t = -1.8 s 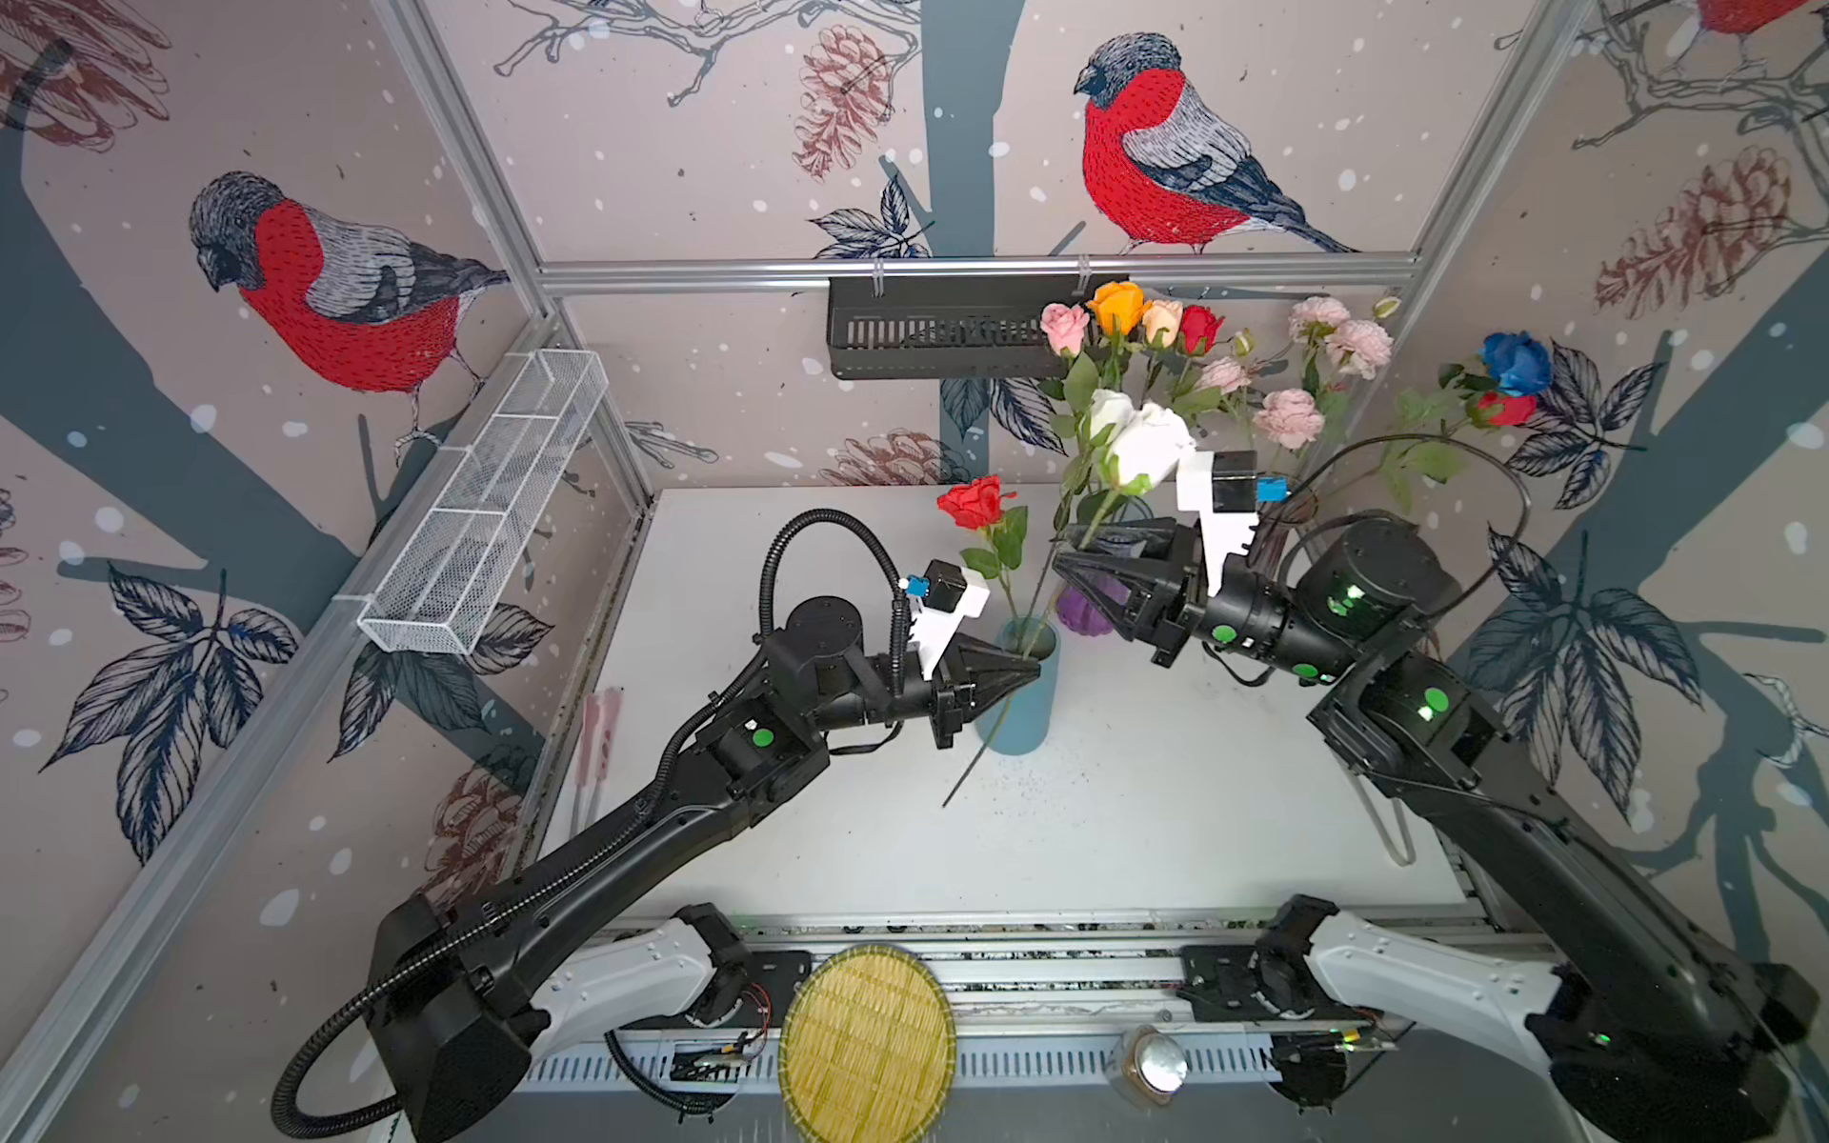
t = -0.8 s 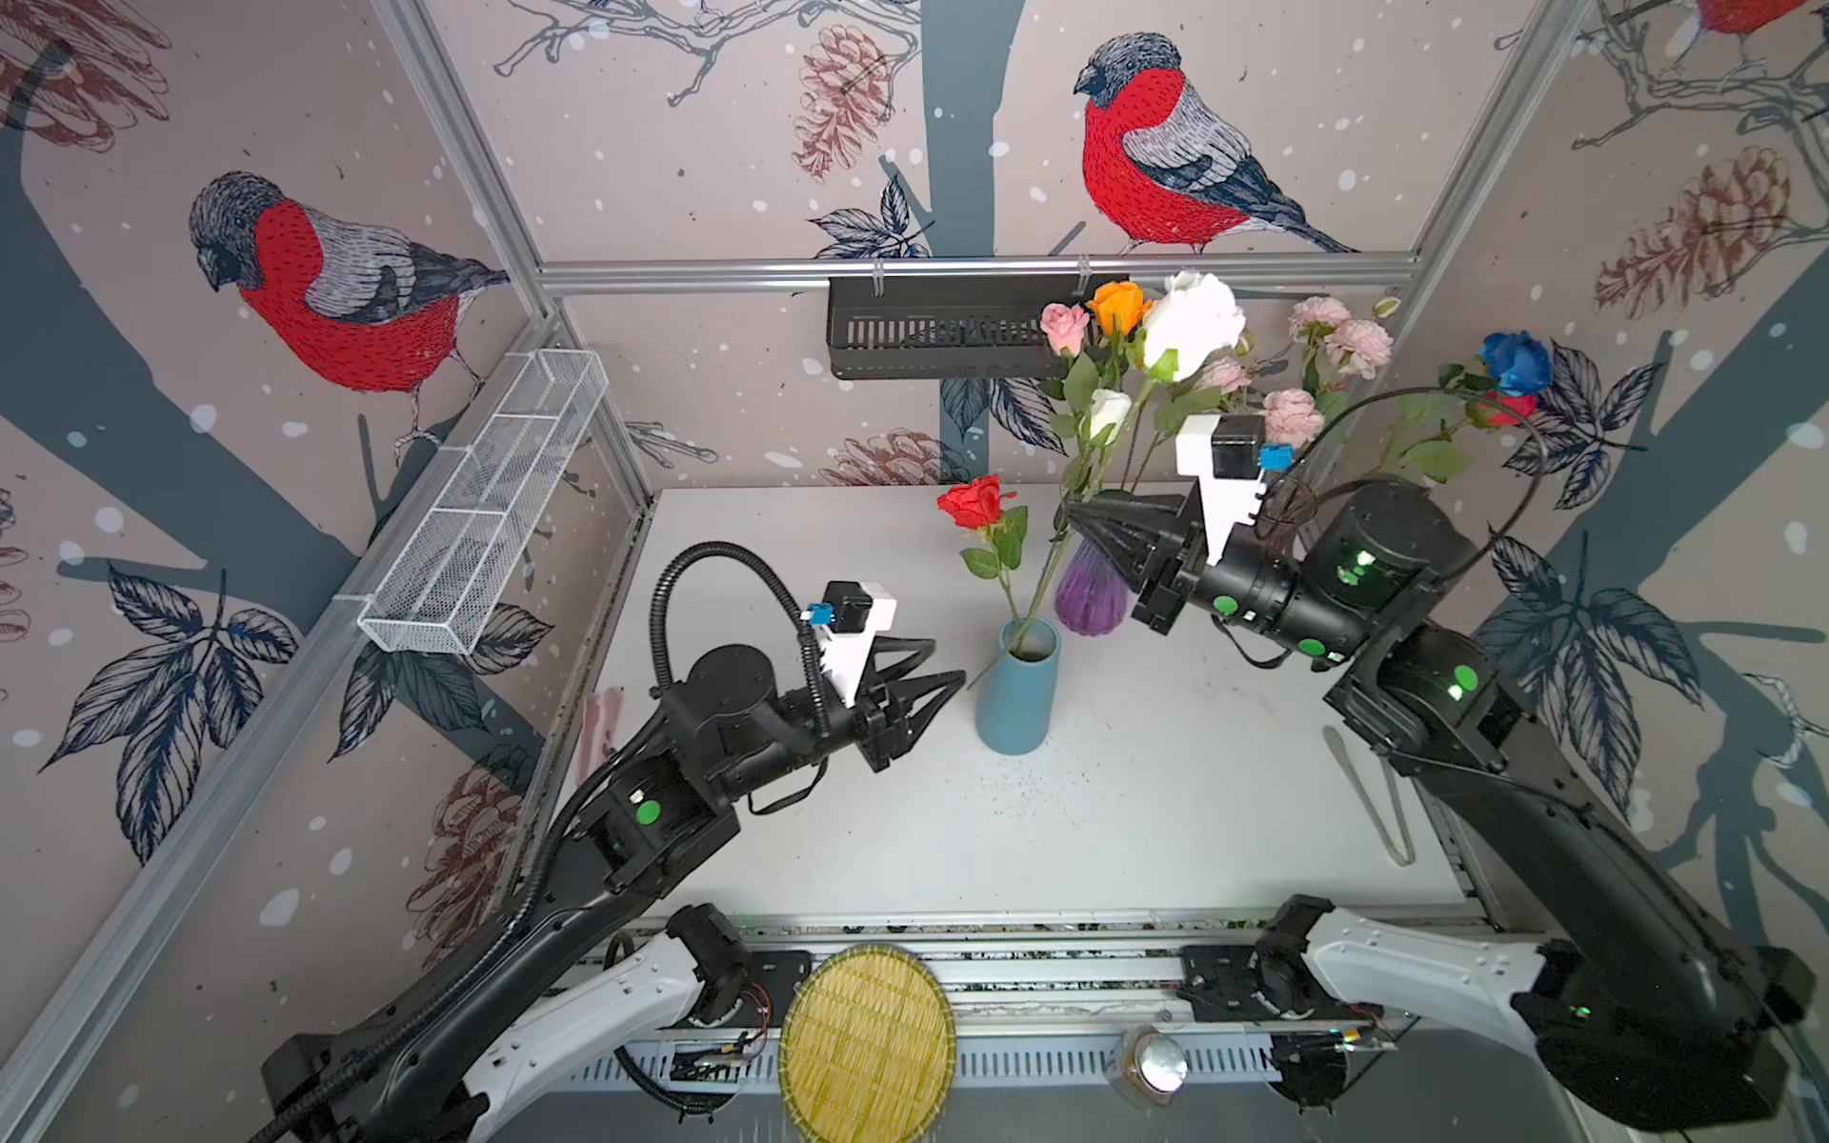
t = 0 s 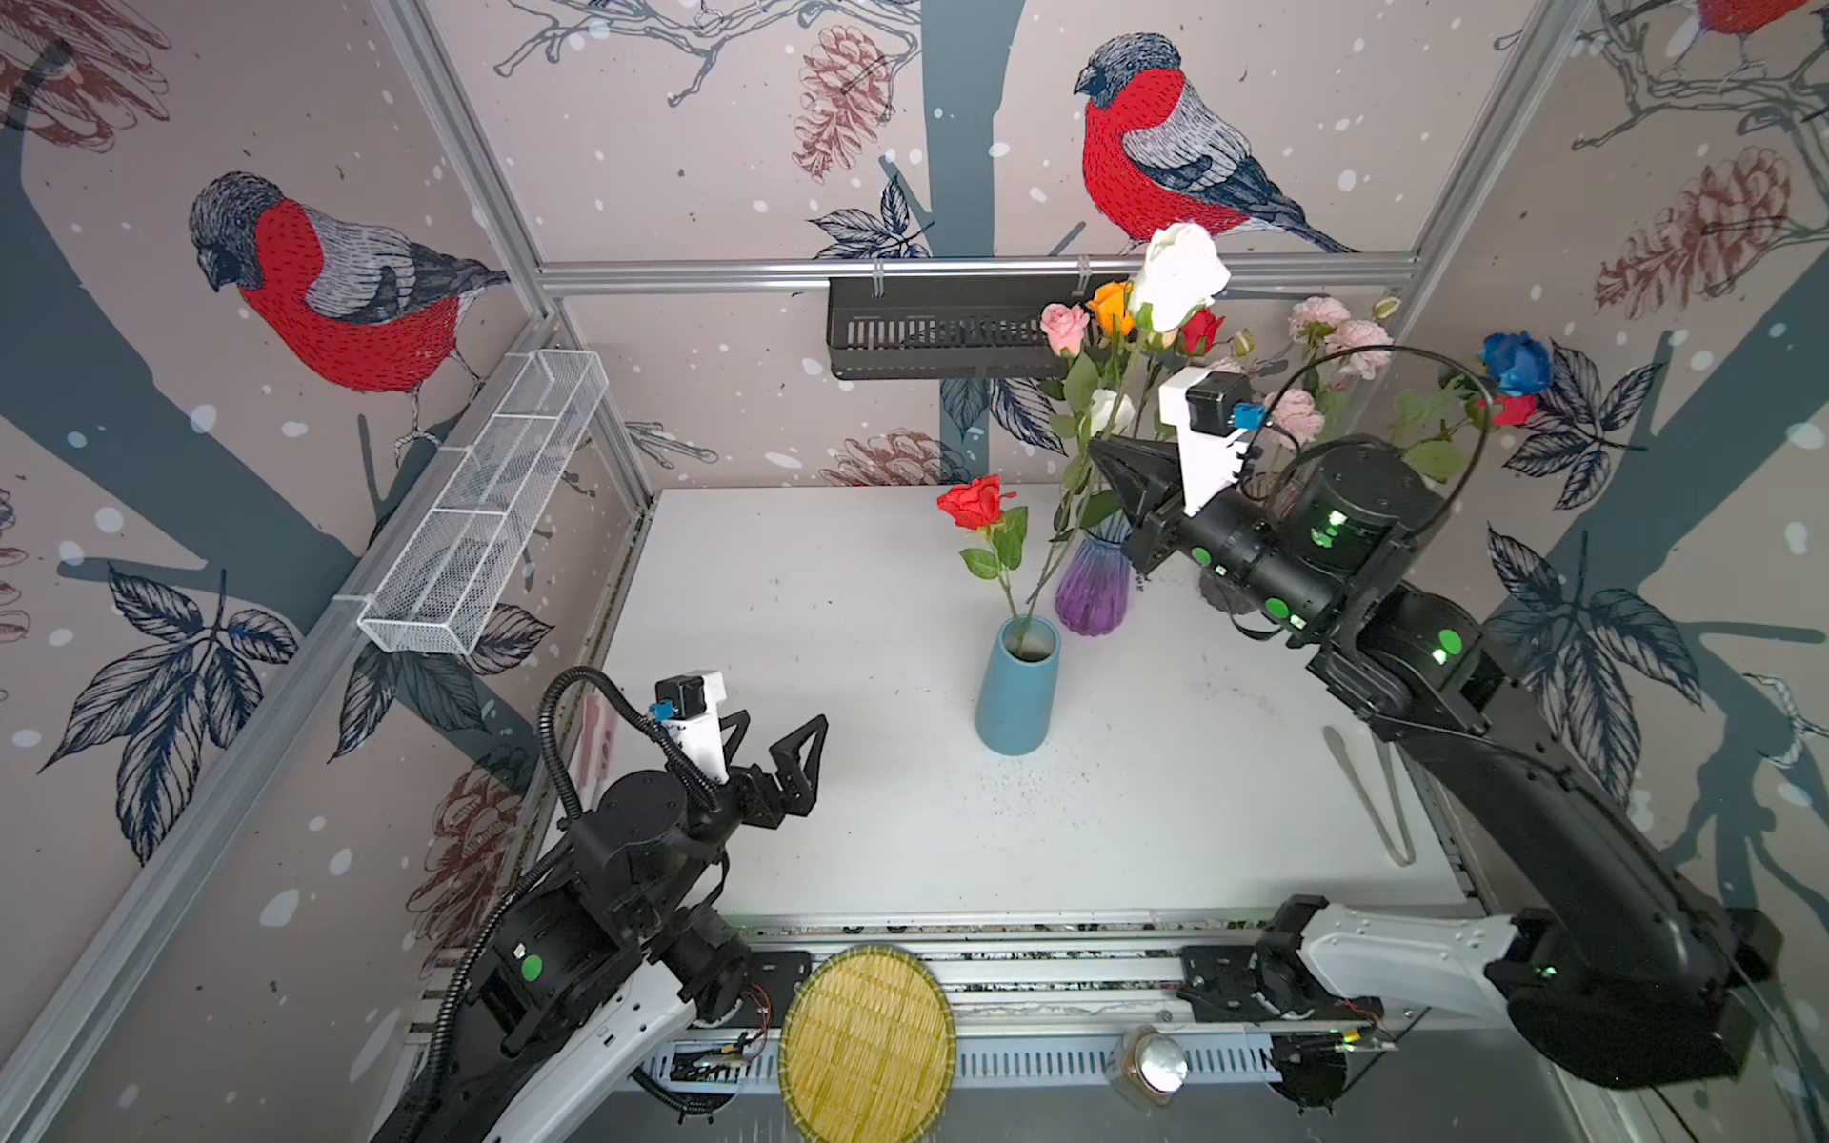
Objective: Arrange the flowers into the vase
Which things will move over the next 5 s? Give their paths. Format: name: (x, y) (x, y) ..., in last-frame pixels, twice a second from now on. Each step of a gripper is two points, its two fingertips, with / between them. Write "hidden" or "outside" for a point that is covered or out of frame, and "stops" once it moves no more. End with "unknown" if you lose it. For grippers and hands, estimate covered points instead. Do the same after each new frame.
large white rose: (1117, 423) (1083, 431) (1097, 443) (995, 519) (968, 539) (959, 545) stops
robot's right gripper: (1090, 445)/(1094, 442) (1067, 462)/(1071, 458) (1080, 474)/(1084, 470) (1002, 522)/(1019, 507) (1003, 538)/(1042, 500) (1048, 630)/(1102, 583) (1026, 676)/(1072, 625) (1011, 687)/(1054, 634) (996, 681)/(1037, 627) (990, 679)/(1027, 627) (989, 670)/(1020, 627)

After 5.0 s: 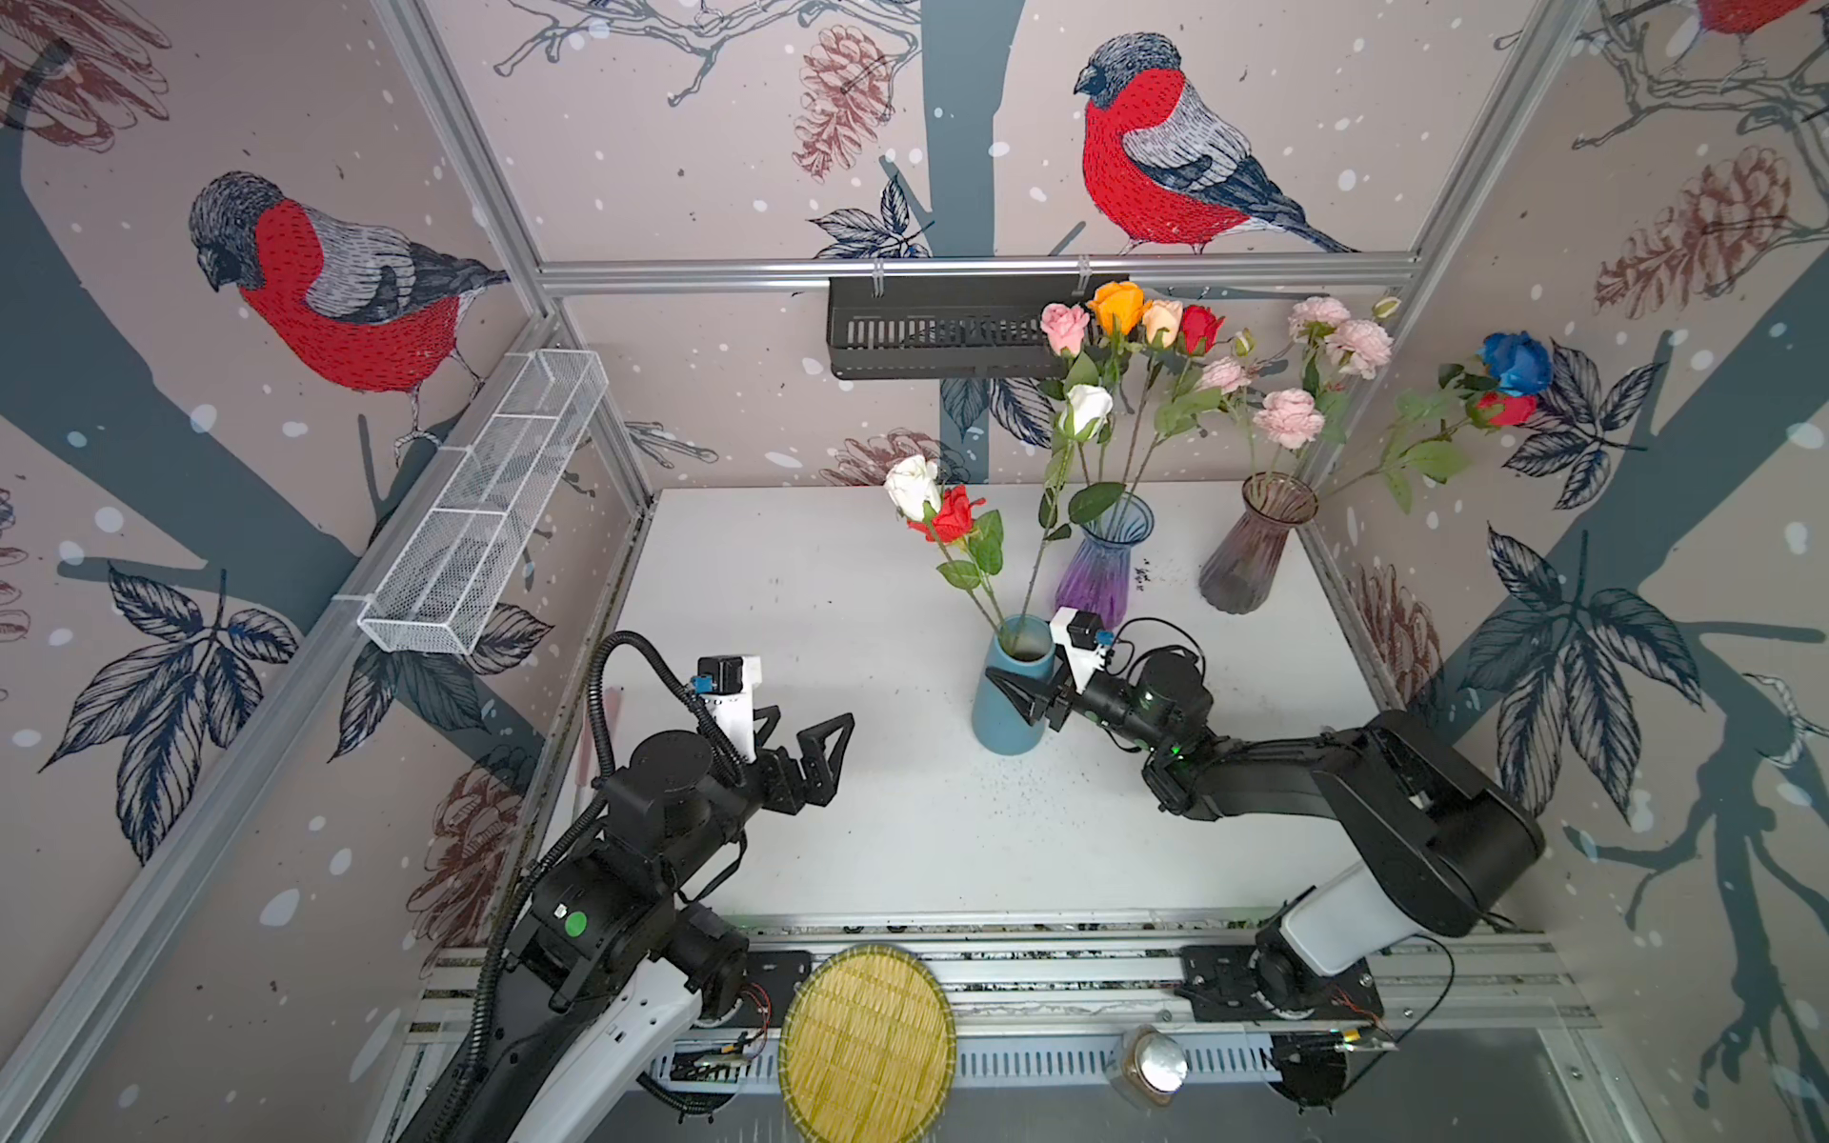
large white rose: (952, 551) (940, 543) (912, 506) (879, 472) (861, 450) stops
teal vase: (1012, 686) (1006, 680) (983, 643) (954, 607) (937, 586) stops
red rose: (969, 554) (955, 546) (926, 509) (896, 479) (879, 460) stops
small white rosebud: (1066, 497) (1049, 486) (1015, 451) (979, 420) (960, 403) stops
robot's right gripper: (989, 669)/(1019, 628) (980, 662)/(1011, 618) (952, 624)/(982, 581) (922, 588)/(951, 547) (902, 559)/(932, 520) (904, 560)/(935, 525) (908, 559)/(938, 524) (911, 557)/(941, 523) (910, 555)/(947, 509) (958, 555)/(1005, 499) (1149, 637)/(1232, 620)

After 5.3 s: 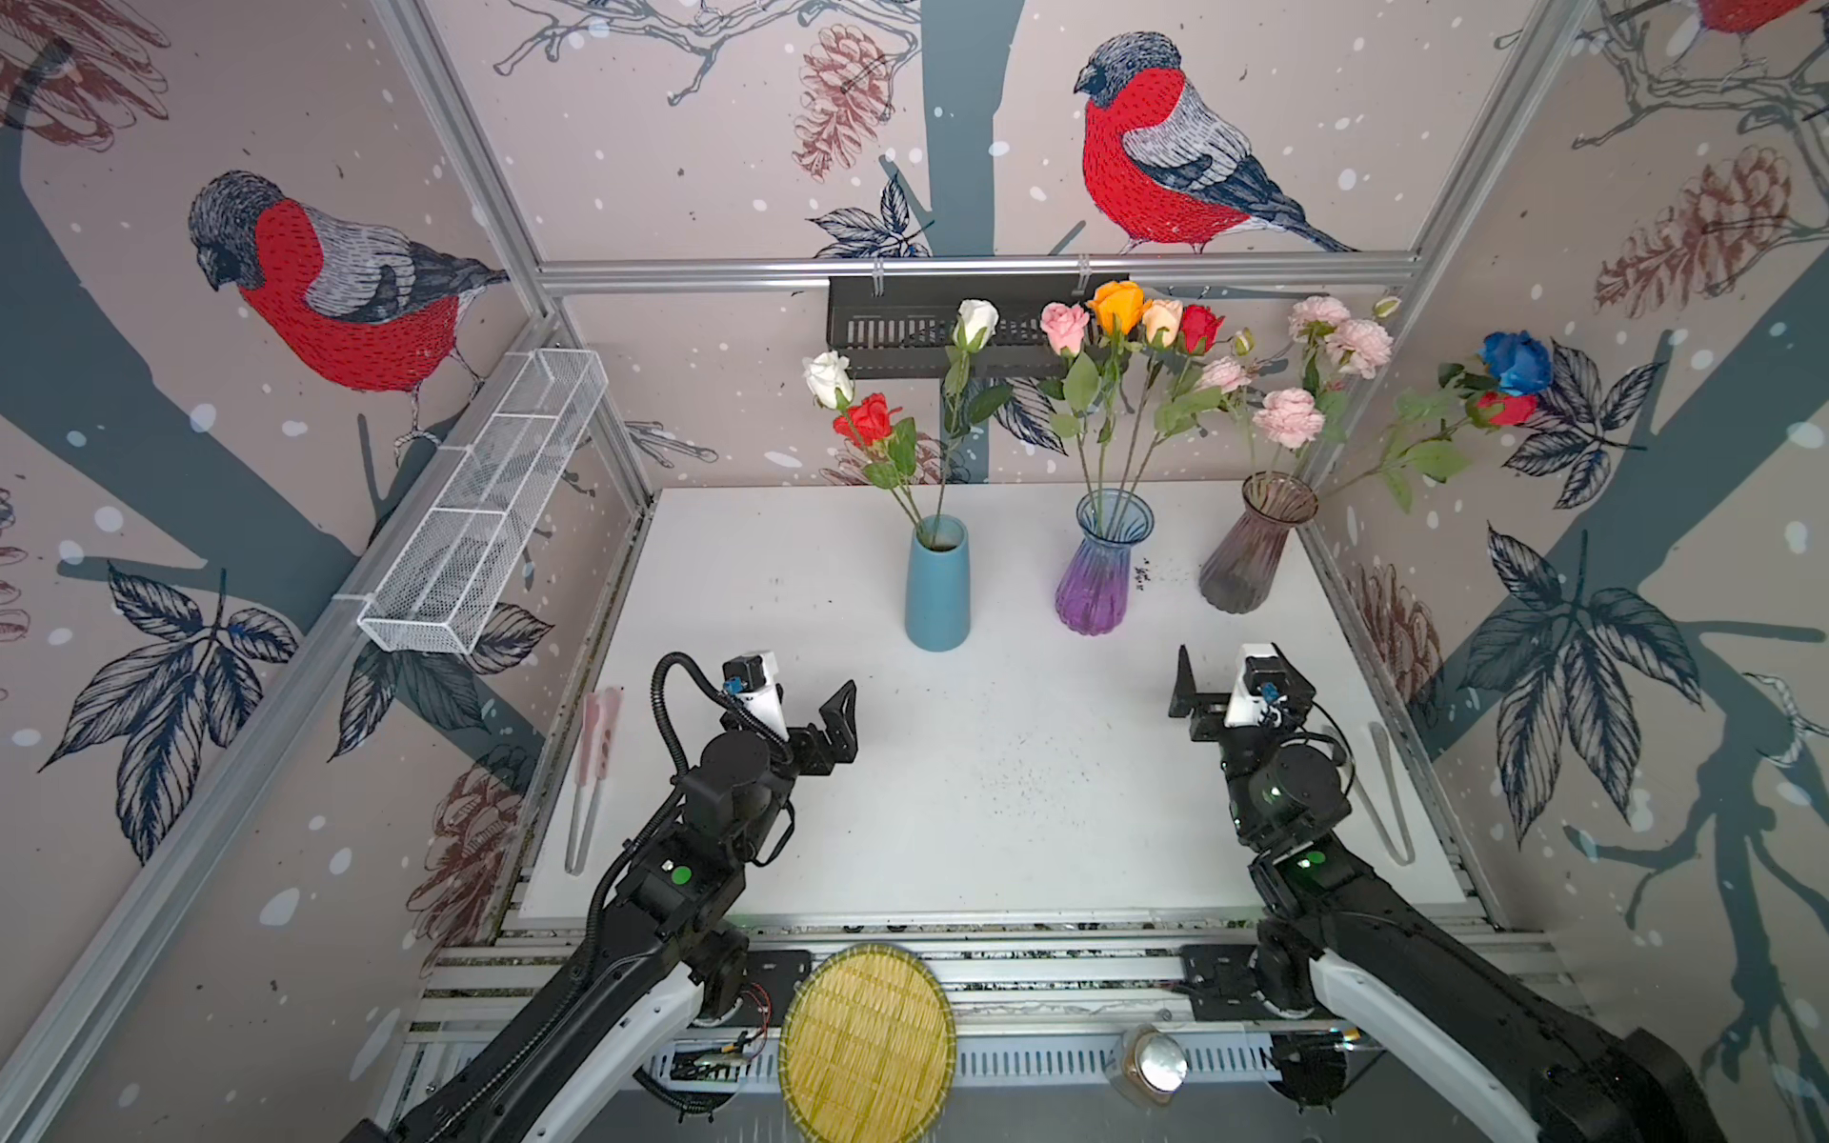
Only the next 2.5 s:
robot's left gripper: (782, 687)/(850, 685) (701, 705)/(776, 684) (656, 695)/(734, 659) (672, 693)/(741, 668) (678, 651)/(749, 633) (682, 652)/(753, 635)

